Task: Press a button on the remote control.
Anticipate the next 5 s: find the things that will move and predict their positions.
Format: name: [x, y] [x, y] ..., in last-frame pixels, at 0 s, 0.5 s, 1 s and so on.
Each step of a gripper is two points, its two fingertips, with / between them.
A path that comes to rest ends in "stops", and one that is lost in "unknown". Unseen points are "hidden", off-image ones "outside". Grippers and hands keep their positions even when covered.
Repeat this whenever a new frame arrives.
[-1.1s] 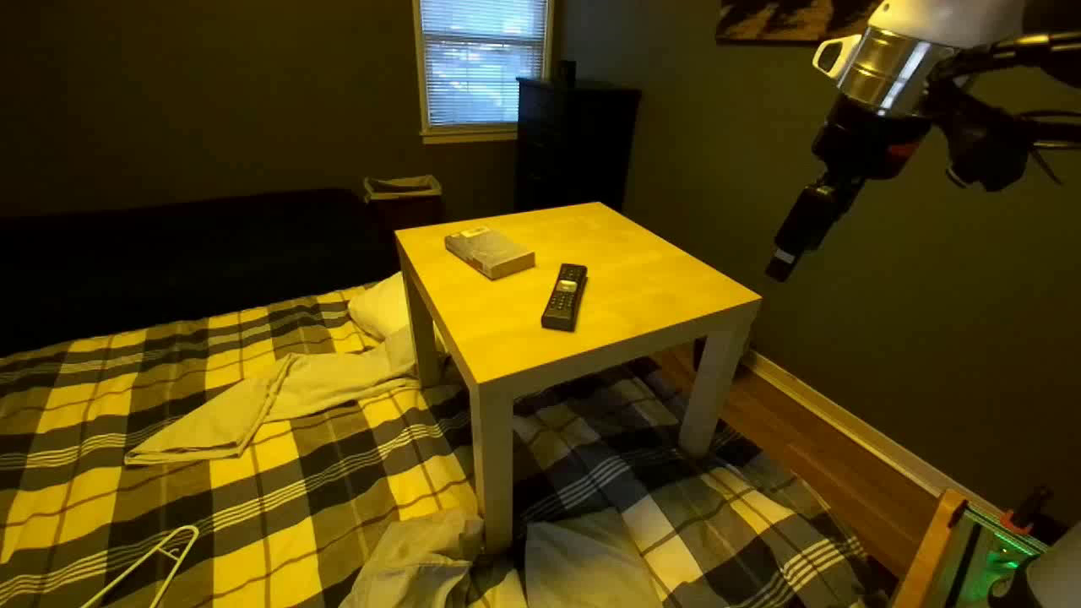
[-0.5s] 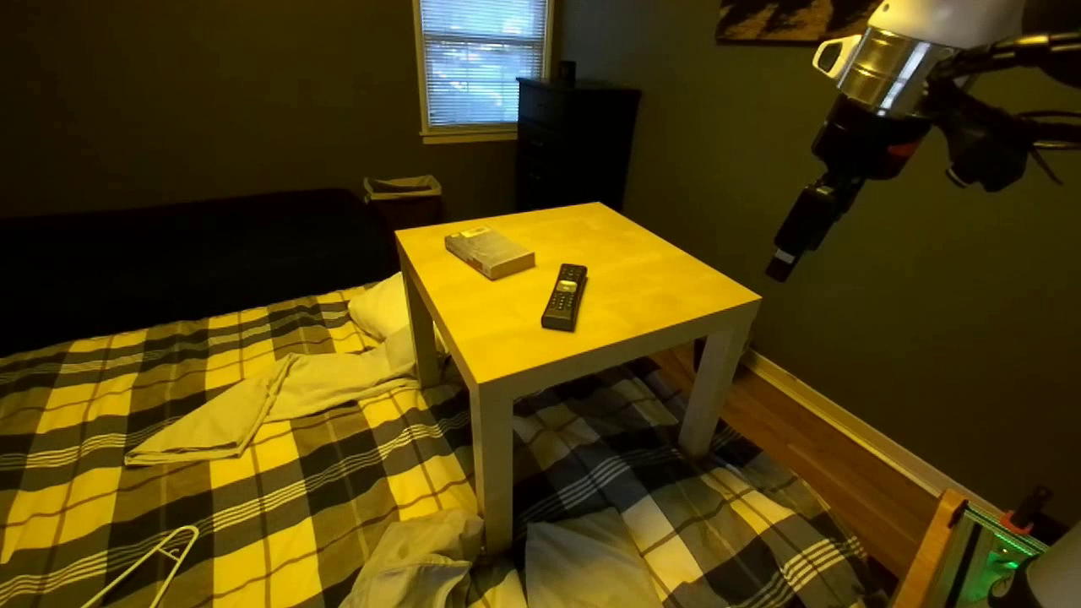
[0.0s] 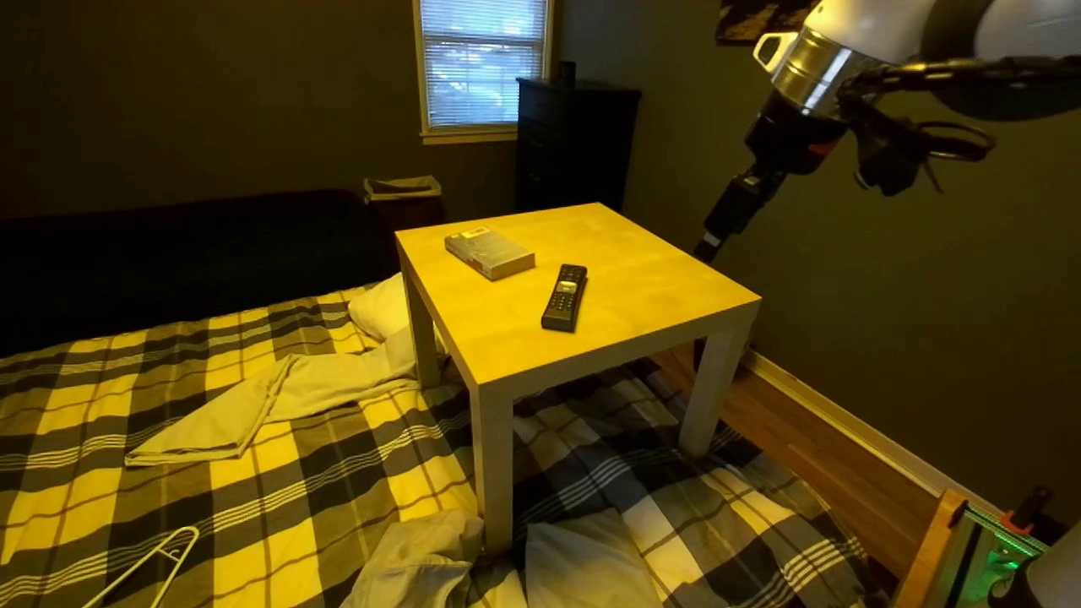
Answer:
gripper: [731, 230]/[703, 257] [646, 222]/[618, 242] [604, 231]/[592, 238] [582, 248]/[582, 249] [574, 262]/[574, 262] [570, 263]/[569, 264] [571, 268]/[571, 268] stops

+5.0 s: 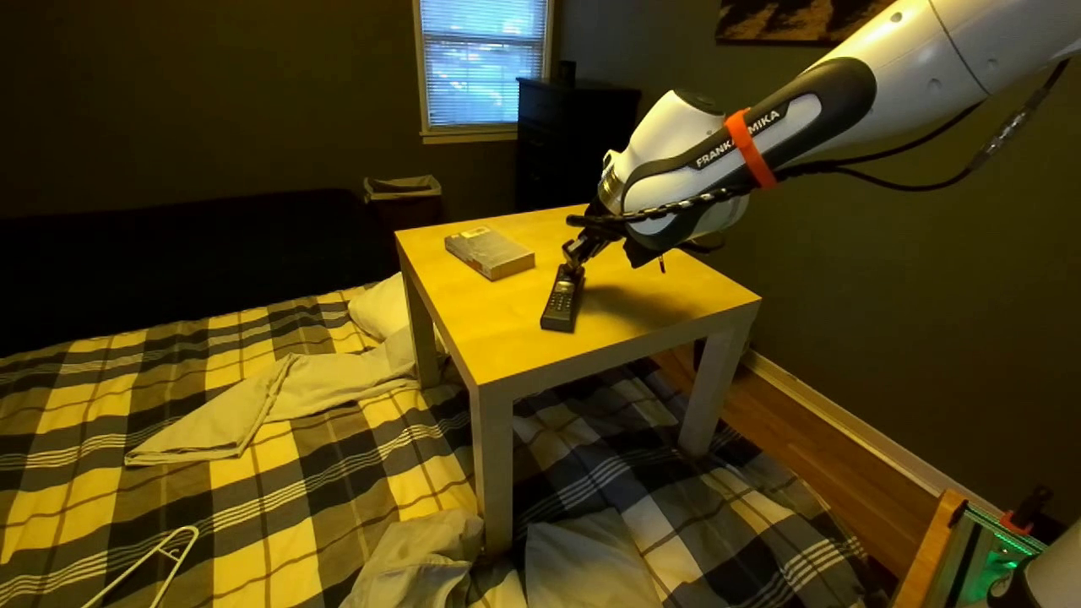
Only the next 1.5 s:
gripper: [568, 272]/[568, 272] [568, 274]/[568, 274] [568, 270]/[568, 270] [588, 242]/[583, 245]

